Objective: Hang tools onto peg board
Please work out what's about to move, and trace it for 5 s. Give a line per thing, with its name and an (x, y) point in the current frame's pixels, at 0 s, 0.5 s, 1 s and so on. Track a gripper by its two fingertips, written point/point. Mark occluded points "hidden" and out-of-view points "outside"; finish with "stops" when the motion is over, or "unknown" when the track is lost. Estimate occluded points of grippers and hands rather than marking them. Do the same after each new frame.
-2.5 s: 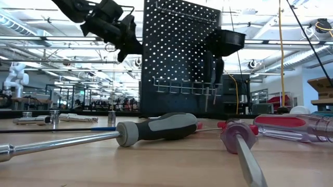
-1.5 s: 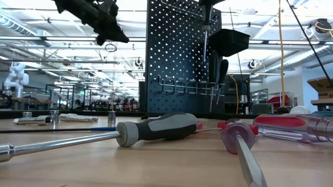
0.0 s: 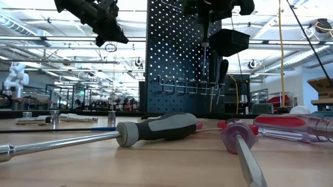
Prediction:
gray and black screwdriver: (205, 44) (204, 54) (204, 64) (204, 74) (205, 77) stops
robot's left gripper: (127, 42)/(127, 42) (127, 42)/(127, 42) (127, 42)/(127, 42) (127, 42)/(127, 42) (127, 42)/(127, 42) (127, 42)/(127, 42) (99, 52)/(99, 52) (81, 33)/(81, 33) (88, 21)/(88, 21) (5, 42)/(5, 42) (103, 43)/(102, 39)
robot's right gripper: (202, 22)/(209, 22) (199, 31)/(206, 30) (197, 48)/(204, 47) (194, 53)/(208, 52) (193, 60)/(213, 58) (195, 36)/(215, 44) outside outside outside outside outside

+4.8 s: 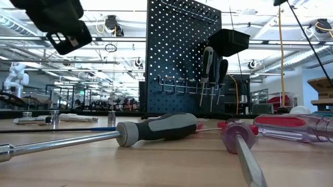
gray and black nut driver: (101, 137) (101, 137) (101, 137) (101, 137) (104, 135) (108, 134) (111, 132) (114, 42) hidden hidden hidden
clear and red flathead screwdriver: (243, 151) (243, 151) (243, 151) (243, 151) (230, 149) (217, 148) (204, 147) stops
robot's left gripper: (77, 34)/(77, 34) (137, 71)/(142, 50) (157, 83)/(167, 64) (149, 100)/(154, 90) (148, 112)/(154, 106) (144, 157)/(149, 157) (139, 161)/(140, 163) (155, 60)/(156, 57) outside outside outside
robot's right gripper: outside/(278, 5) outside outside outside outside outside outside outside outside outside outside

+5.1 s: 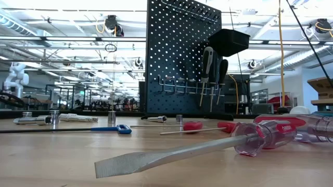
gray and black nut driver: hidden hidden hidden (183, 8) (191, 27) (192, 31) (194, 36) (195, 39) (194, 44) (194, 51) (193, 57)
robot's left gripper: outside outside outside outside (131, 13)/outside (133, 17)/(136, 0) (134, 20)/(136, 3) (134, 20)/(137, 3) (134, 20)/(136, 3) (133, 22)/(135, 5) (133, 22)/(135, 6)
robot's right gripper: outside outside outside outside (190, 12)/(195, 13) (179, 1)/(183, 7) (196, 11)/(201, 14) (193, 15)/(199, 17) (191, 20)/(197, 21) (190, 27)/(196, 28) (188, 34)/(194, 35)

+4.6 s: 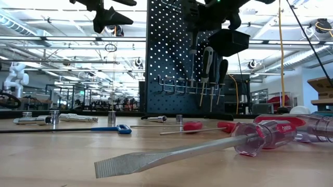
gray and black screwdriver: (205, 77) (205, 77) (205, 77) (206, 77) (208, 77) (208, 77) (206, 78) (203, 78) (200, 78) (198, 78) (198, 78)
gray and black nut driver: (194, 52) (193, 59) (193, 69) (193, 78) (192, 80) (192, 80) (191, 80) (188, 81) (185, 82) (182, 82) (182, 82)
robot's left gripper: (133, 22)/(135, 5) (132, 23)/(135, 7) (132, 24)/(135, 7) (132, 23)/(135, 6) (133, 24)/(135, 8) (147, 26)/(147, 11) (155, 33)/(155, 33) (153, 42)/(153, 42) (148, 48)/(148, 48) (143, 38)/(143, 38) (130, 29)/(130, 29)
robot's right gripper: (189, 29)/(195, 30) (188, 36)/(194, 37) (185, 39)/(194, 40) (179, 38)/(193, 40) (172, 11)/(186, 16) outside/(189, 10) (188, 17)/(188, 18) (187, 20)/(187, 21) (189, 22)/(189, 22) (200, 18)/(200, 18) (219, 18)/(219, 18)

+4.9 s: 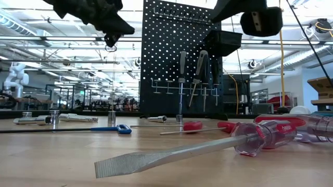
robot's left gripper: (133, 31)/(133, 31) (121, 20)/(121, 20) (107, 32)/(107, 32) (96, 26)/(96, 26) (63, 19)/(63, 19) (57, 29)/(50, 22) (103, 25)/(95, 6) (134, 16)/outside (133, 21)/(132, 3) (132, 23)/(131, 5) (130, 25)/(129, 8)
robot's right gripper: (215, 20)/(215, 20) (228, 26)/(228, 26) (216, 35)/(216, 35) (212, 35)/(213, 45) (197, 5)/(205, 24) outside (300, 4)/(311, 27) outside (301, 50)/(306, 57) (281, 56)/(294, 67) (275, 78)/(290, 90)

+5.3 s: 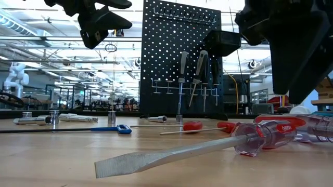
clear and red flathead screwdriver: (204, 147) (204, 147) (211, 144) (228, 141) (235, 140) stops
large clear and red screwdriver: (303, 129) (300, 128) (299, 128) (302, 118) (276, 48) hidden hidden hidden hidden hidden (138, 2)
robot's left gripper: (130, 25)/(128, 8) (129, 28)/(127, 11) (129, 28)/(127, 11) (127, 27)/(125, 9) (127, 27)/(125, 9) outside outside outside outside outside outside
robot's right gripper: (283, 94)/(298, 104) (283, 115)/(300, 122) (266, 126)/(283, 129) (292, 145)/(299, 144) (226, 33)/(233, 42) outside outside outside outside outside outside

